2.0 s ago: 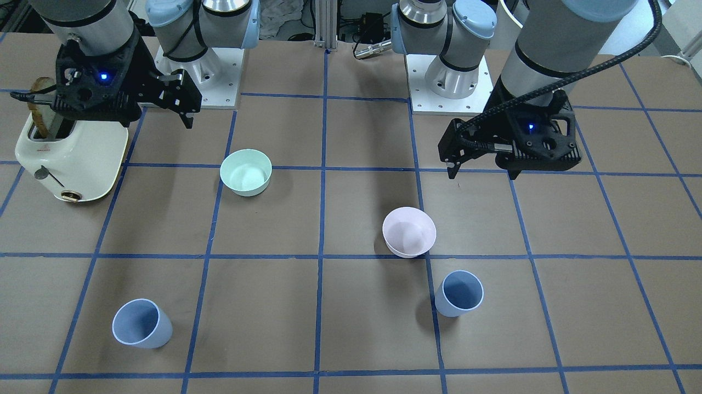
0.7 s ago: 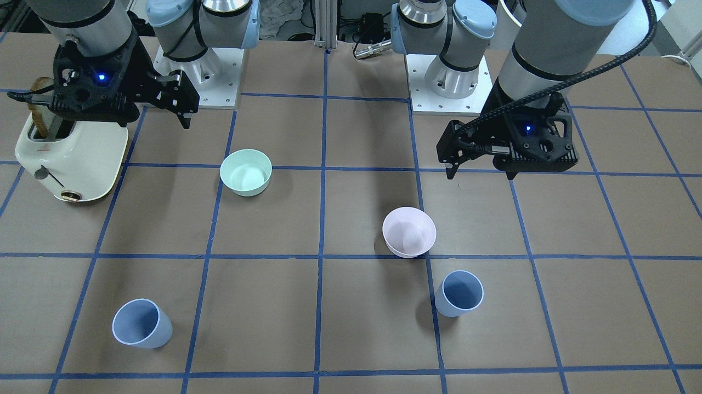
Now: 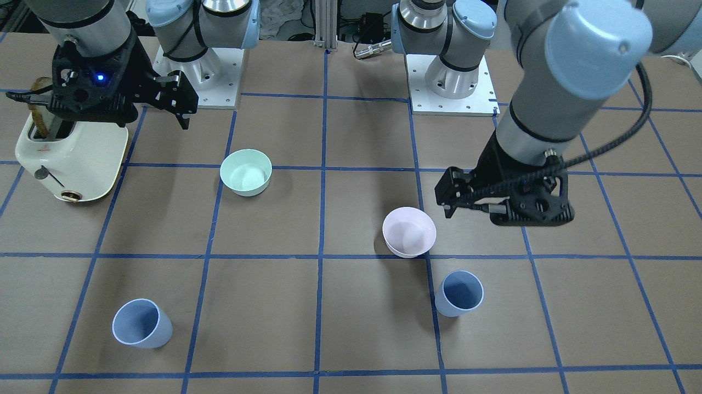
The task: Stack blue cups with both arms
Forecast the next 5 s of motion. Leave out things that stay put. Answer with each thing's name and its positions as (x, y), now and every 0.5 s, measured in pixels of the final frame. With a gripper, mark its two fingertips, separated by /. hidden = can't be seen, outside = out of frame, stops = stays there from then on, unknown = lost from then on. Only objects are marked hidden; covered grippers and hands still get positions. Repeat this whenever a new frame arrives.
blue cup: (143, 324) (143, 324) (143, 324) (143, 324) (143, 324) (142, 323) (142, 319) (142, 313) (142, 304) (145, 294) (200, 261)
blue cup: (458, 293) (458, 293) (458, 293) (458, 293) (458, 293) hidden (316, 235) stops
robot's left gripper: (502, 213)/(448, 213) (480, 279)/(430, 278) (455, 281)/(411, 279) (447, 287)/(426, 286) (444, 290)/(442, 290) (399, 285)/(397, 285) (312, 247)/(310, 247) (297, 223)/(295, 224) (298, 229)/(297, 229) (312, 226)/(286, 229) (363, 200)/(314, 205)
robot's right gripper: (185, 126)/(127, 124) (182, 139)/(125, 137) (135, 222)/(74, 227) (116, 295)/(60, 304) (129, 317)/(78, 326) (138, 317)/(90, 326) (140, 314)/(107, 320) (129, 310)/(126, 311) (120, 307)/(117, 307) (126, 300)/(123, 300) (157, 277)/(154, 277)

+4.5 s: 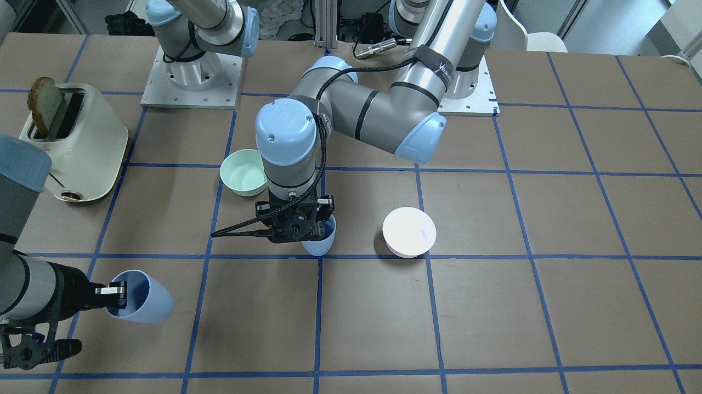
blue cup: (142, 297) (196, 263) (251, 230) (306, 197) (312, 198) (315, 202) (316, 207) (315, 213) (315, 218) stops
robot's left gripper: (311, 227)/(287, 230) (358, 204)/(309, 208) (453, 169)/(400, 169) (523, 158)/(469, 159) (523, 154)/(471, 158) (524, 149)/(473, 154) stops
robot's right gripper: (125, 301)/(122, 301) (153, 279)/(150, 280) (224, 235)/(221, 235) (282, 199)/(280, 199) (295, 201)/(292, 201) (296, 204)/(293, 204) (296, 206)/(294, 206) (305, 210)/(286, 212) (275, 218)/(225, 219) (198, 171)/(144, 169) (167, 140)/(110, 135)

